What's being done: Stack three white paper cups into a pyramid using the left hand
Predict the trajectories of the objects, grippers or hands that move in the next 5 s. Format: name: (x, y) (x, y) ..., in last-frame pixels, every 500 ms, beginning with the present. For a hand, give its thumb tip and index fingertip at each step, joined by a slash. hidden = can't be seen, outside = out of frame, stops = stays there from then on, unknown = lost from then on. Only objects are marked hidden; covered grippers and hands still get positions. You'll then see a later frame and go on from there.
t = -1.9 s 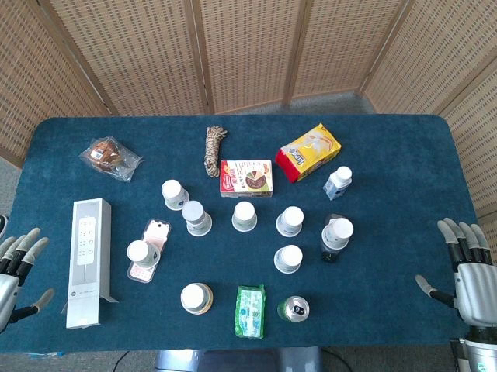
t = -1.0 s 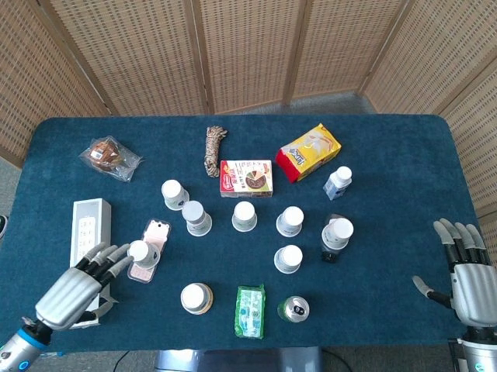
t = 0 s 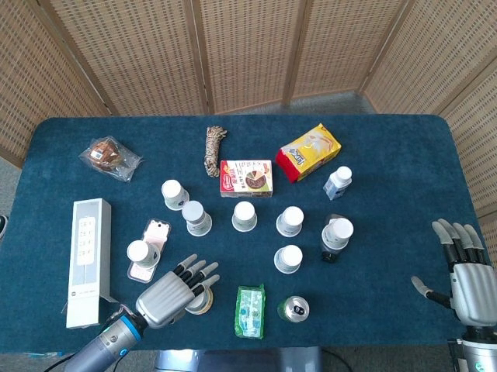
white paper cup: (196, 298) (196, 295) (207, 277) (226, 265) (240, 257) (254, 253) (258, 251) stops
left robot hand: (185, 312)/(218, 277) (189, 307)/(218, 274) (199, 288)/(224, 254) (220, 276)/(243, 241) (237, 268)/(257, 232) (251, 264)/(272, 230) (257, 261)/(276, 228) (257, 260)/(276, 224) (228, 248)/(249, 207) (189, 235)/(209, 190) (138, 243)/(159, 199)
right robot hand: (412, 277)/(433, 222) (412, 277)/(435, 222) (412, 277)/(433, 222) (412, 277)/(433, 222) (414, 277)/(436, 221) (416, 277)/(439, 221) (416, 276)/(441, 220) (416, 276)/(442, 220) (413, 277)/(436, 222) (408, 279)/(429, 223) (403, 282)/(421, 226)

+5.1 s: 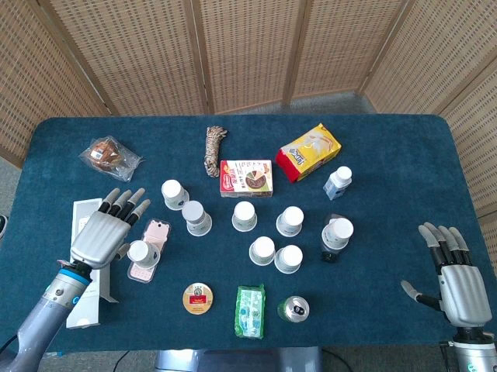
white paper cup: (144, 253) (144, 253) (144, 253) (144, 253) (144, 256) (168, 253) (210, 248) (257, 249) (275, 244) (280, 246) (283, 246)
left robot hand: (128, 246)/(149, 202) (111, 260)/(130, 216) (113, 270)/(134, 228) (127, 274)/(148, 232) (137, 269)/(149, 243) (158, 266)/(168, 240) (198, 262)/(208, 237) (244, 261)/(258, 235) (264, 258)/(282, 232) (269, 259)/(283, 229) (273, 259)/(297, 222)
right robot hand: (402, 282)/(419, 226) (402, 281)/(420, 226) (403, 281)/(421, 226) (403, 281)/(422, 226) (404, 281)/(422, 226) (402, 281)/(421, 226) (404, 280)/(423, 225) (408, 278)/(429, 223) (410, 277)/(433, 222) (412, 277)/(436, 222) (413, 276)/(436, 221)

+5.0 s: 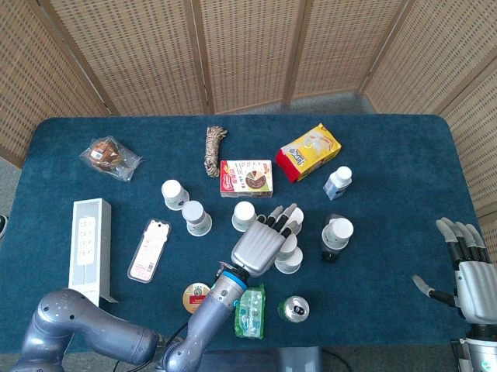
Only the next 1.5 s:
left robot hand: (273, 259)/(297, 222) (260, 249)/(285, 205) (209, 228)/(232, 184) (141, 219)/(161, 172)
right robot hand: (413, 276)/(436, 221) (411, 278)/(433, 222) (406, 280)/(427, 225) (405, 281)/(424, 225)

